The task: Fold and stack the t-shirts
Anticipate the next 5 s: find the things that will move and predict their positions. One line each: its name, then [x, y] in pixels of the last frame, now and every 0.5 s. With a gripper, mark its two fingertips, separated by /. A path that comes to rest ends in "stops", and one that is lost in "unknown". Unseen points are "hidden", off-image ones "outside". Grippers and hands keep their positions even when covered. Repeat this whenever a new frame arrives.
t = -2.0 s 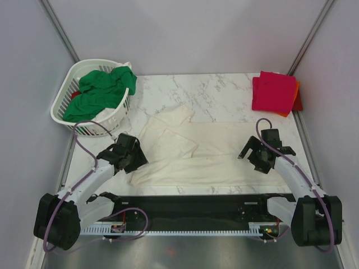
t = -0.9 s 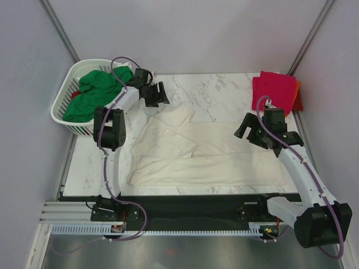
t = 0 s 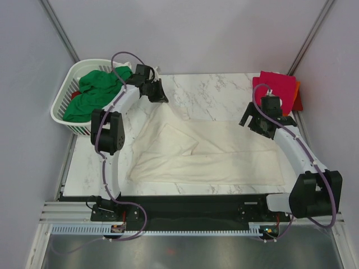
cream t-shirt: [202, 150] [201, 146] [201, 146] [201, 146] [201, 146] [202, 147] [203, 153] [203, 160] stops
robot's left gripper: [168, 101]/[168, 101] [169, 100]/[169, 100] [170, 101]/[170, 101] [170, 101]/[170, 101] [170, 102]/[170, 102] [165, 107]/[165, 107] [156, 124]/[156, 124] [151, 137]/[151, 137] [148, 153]/[148, 153] [134, 163]/[153, 161] [137, 157]/[153, 156]
robot's right gripper: [241, 124]/[258, 132] [260, 124]/[272, 133] [263, 117]/[274, 125] [265, 121]/[267, 122] [264, 122]/[264, 122] [266, 118]/[266, 118] [270, 133]/[270, 133] [275, 154]/[275, 154] [274, 160]/[274, 160] [270, 154]/[280, 171] [254, 136]/[263, 145]

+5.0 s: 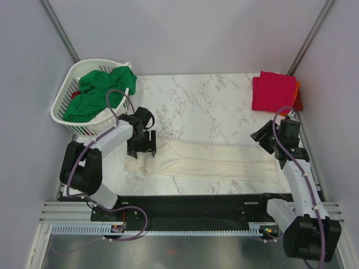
cream t-shirt: [203, 161] [206, 157] [211, 148] [203, 141] [203, 138] [203, 138] [203, 138] [204, 137] [210, 132] stops
robot's left gripper: [138, 157]/[153, 156] [146, 146]/[159, 145] [165, 109]/[176, 108] [173, 92]/[183, 89] [173, 62]/[186, 59] [164, 73]/[180, 72] [154, 123]/[169, 123] [151, 138]/[165, 138] [155, 143]/[169, 144] [160, 146]/[173, 147] [178, 157]/[190, 159]
robot's right gripper: [252, 135]/[260, 142] [229, 152]/[230, 153] [217, 157]/[219, 158] [168, 163]/[174, 163] [181, 115]/[193, 114] [193, 92]/[205, 92] [186, 88]/[199, 87] [193, 90]/[193, 90] [220, 86]/[224, 88] [216, 86]/[232, 90] [225, 139]/[235, 142]

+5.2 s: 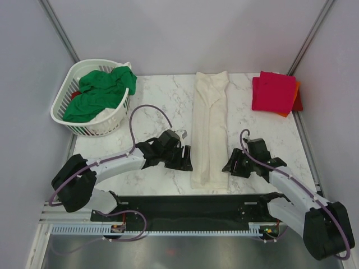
cream t-shirt: [210, 131] [210, 131] [210, 132] [210, 132] [210, 132] [210, 131] [210, 122] [210, 116] stops
robot's left gripper: [181, 167]/[192, 169] [179, 176]/[190, 177] [181, 178]/[192, 179] [185, 184]/[195, 185] [192, 187]/[193, 187] [194, 184]/[194, 184] [194, 164]/[194, 164] [193, 134]/[193, 134] [196, 122]/[196, 122] [191, 122]/[198, 121] [184, 103]/[196, 102]
robot's right gripper: [222, 170]/[231, 173] [224, 181]/[228, 183] [225, 189]/[227, 190] [223, 187]/[232, 191] [226, 191]/[227, 191] [230, 183]/[230, 183] [232, 163]/[232, 163] [229, 136]/[229, 136] [226, 127]/[226, 127] [218, 117]/[234, 122] [230, 103]/[231, 104]

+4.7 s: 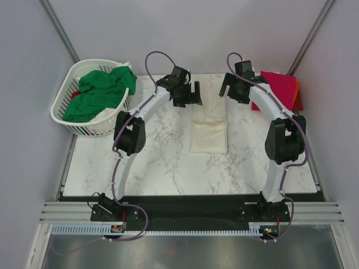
robot's left gripper: [186, 106]/[201, 104] [202, 126]/[211, 127] [197, 145]/[203, 146] [197, 144]/[203, 145] [198, 120]/[205, 121] [197, 116]/[202, 116] [190, 117]/[195, 117] [182, 114]/[187, 113] [173, 109]/[181, 109] [167, 135]/[181, 134] [180, 150]/[191, 148]
robot's right gripper: [222, 96]/[238, 101] [220, 121]/[220, 121] [212, 124]/[212, 124] [210, 108]/[216, 112] [219, 120]/[219, 120] [220, 144]/[220, 144] [218, 146]/[218, 146] [215, 146]/[215, 147] [215, 134]/[215, 137] [223, 128]/[237, 133] [222, 148]/[236, 153]

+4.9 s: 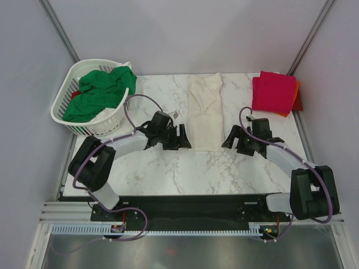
cream t-shirt: [206, 113] [206, 113] [205, 114] [200, 130] [198, 136] [195, 136] [194, 131] [195, 126] stops
robot's left gripper: [178, 148]/[191, 147] [185, 150]/[195, 148] [192, 151]/[192, 151] [187, 164]/[187, 164] [184, 154]/[184, 154] [181, 128]/[181, 128] [185, 112]/[185, 112] [188, 104]/[188, 104] [175, 93]/[187, 86] [187, 122]/[192, 121] [183, 140]/[186, 139]
robot's right gripper: [223, 146]/[237, 151] [219, 145]/[229, 149] [220, 151]/[220, 151] [221, 161]/[221, 161] [222, 147]/[222, 147] [216, 128]/[216, 128] [216, 115]/[216, 115] [211, 107]/[216, 111] [215, 83]/[223, 86] [202, 107]/[202, 107] [205, 111]/[205, 111]

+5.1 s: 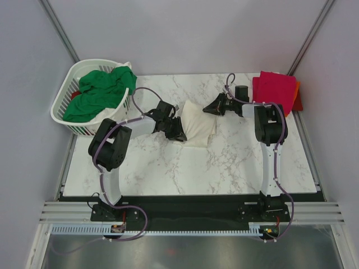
robot's left gripper: [183, 140]/[187, 140] [191, 115]/[197, 114] [191, 105]/[195, 103] [191, 111]/[195, 110] [190, 111]/[194, 110] [189, 107]/[193, 106] [185, 103]/[192, 101] [185, 107]/[191, 106] [182, 107]/[189, 105] [168, 92]/[182, 88] [144, 128]/[161, 125]
robot's right gripper: [204, 110]/[205, 111] [205, 85]/[208, 89] [199, 127]/[199, 127] [202, 145]/[202, 145] [209, 154]/[209, 154] [197, 130]/[197, 130] [203, 143]/[203, 143] [202, 144]/[202, 144] [206, 148]/[207, 150] [214, 100]/[224, 104] [215, 124]/[227, 129]

